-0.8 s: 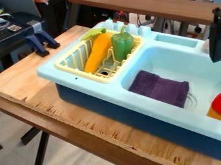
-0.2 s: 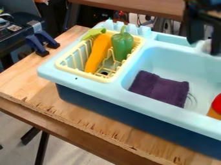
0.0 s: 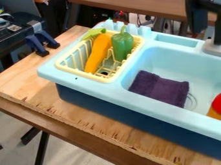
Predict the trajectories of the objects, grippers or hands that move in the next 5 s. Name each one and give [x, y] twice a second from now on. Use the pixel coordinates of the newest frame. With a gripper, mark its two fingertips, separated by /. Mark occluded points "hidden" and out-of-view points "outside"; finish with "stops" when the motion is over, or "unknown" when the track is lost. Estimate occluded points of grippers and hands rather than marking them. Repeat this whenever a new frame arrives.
green bell pepper: [122, 45] [122, 45] [122, 45] [122, 45] [122, 45] [122, 45] [122, 45] [122, 45] [122, 45] [136, 23] [169, 18]
black robot gripper: [198, 32]/[220, 44] [173, 23]/[196, 33] [146, 20]/[169, 28] [124, 18]/[144, 24] [113, 18]/[132, 20] [112, 23]/[129, 27] [113, 27]/[129, 31] [119, 29]/[125, 30] [118, 32]/[122, 33] [133, 5]/[137, 6] [169, 0]/[173, 0]

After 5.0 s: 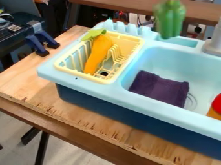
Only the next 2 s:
green bell pepper: [169, 18] [198, 60] [213, 84] [218, 87] [220, 89]
black robot gripper: [169, 0]/[173, 0] [197, 43]/[202, 43] [212, 67]/[217, 67] [219, 72]/[220, 74] [220, 63]/[220, 69]

